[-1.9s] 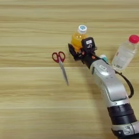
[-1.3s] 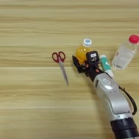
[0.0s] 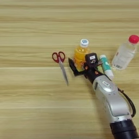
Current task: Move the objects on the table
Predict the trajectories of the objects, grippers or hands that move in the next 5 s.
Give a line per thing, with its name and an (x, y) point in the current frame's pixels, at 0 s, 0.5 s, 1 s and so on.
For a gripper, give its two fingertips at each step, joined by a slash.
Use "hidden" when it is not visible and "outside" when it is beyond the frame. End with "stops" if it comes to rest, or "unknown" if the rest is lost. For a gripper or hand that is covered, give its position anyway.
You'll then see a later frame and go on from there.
teal and white glue stick: (106, 67) (106, 67) (106, 67) (106, 67) (106, 67) (110, 67) (110, 66) (111, 66) (111, 66) (110, 66) (109, 67)
black robot gripper: (69, 58)/(90, 53) (70, 58)/(91, 53) (74, 64)/(94, 59) (79, 70)/(99, 66) (82, 73)/(101, 68) (83, 72)/(102, 69) (83, 71)/(102, 68) (84, 70)/(102, 68) (85, 68)/(102, 66) (86, 67)/(102, 65) (88, 66)/(100, 64)

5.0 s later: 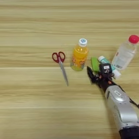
orange juice bottle: (80, 56) (80, 56) (80, 56) (80, 56) (80, 56) (80, 55) (80, 54) (81, 53) stops
green rectangular block: (95, 65) (94, 64) (94, 65) (93, 71) (90, 79) (82, 84) (80, 79) (78, 75) (74, 73) (73, 73) (73, 73)
black robot gripper: (88, 66)/(100, 64) (91, 66)/(98, 65) (91, 67)/(98, 66) (91, 74)/(98, 72) (87, 81)/(94, 80) (79, 87)/(86, 85) (78, 82)/(84, 80) (76, 78)/(82, 76) (72, 76)/(79, 74) (70, 76)/(80, 73) (68, 77)/(85, 72)

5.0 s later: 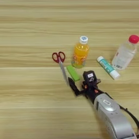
orange juice bottle: (81, 53) (81, 53) (81, 53) (81, 53) (81, 53) (81, 53) (81, 52) (85, 54) (88, 57) stops
black robot gripper: (68, 77)/(85, 72) (68, 76)/(87, 70) (70, 68)/(89, 62) (70, 62)/(89, 57) (70, 57)/(89, 52) (70, 54)/(88, 49) (71, 53)/(87, 49) (75, 55)/(89, 51) (78, 58)/(93, 55) (79, 62)/(95, 59) (80, 69)/(99, 65)

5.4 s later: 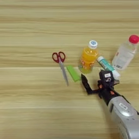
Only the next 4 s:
black robot gripper: (82, 74)/(102, 70) (87, 73)/(109, 71) (94, 64)/(119, 63) (100, 67)/(124, 68) (102, 69)/(125, 71) (103, 72)/(124, 74) (103, 72)/(123, 74) (102, 71)/(122, 73) (98, 72)/(119, 73)

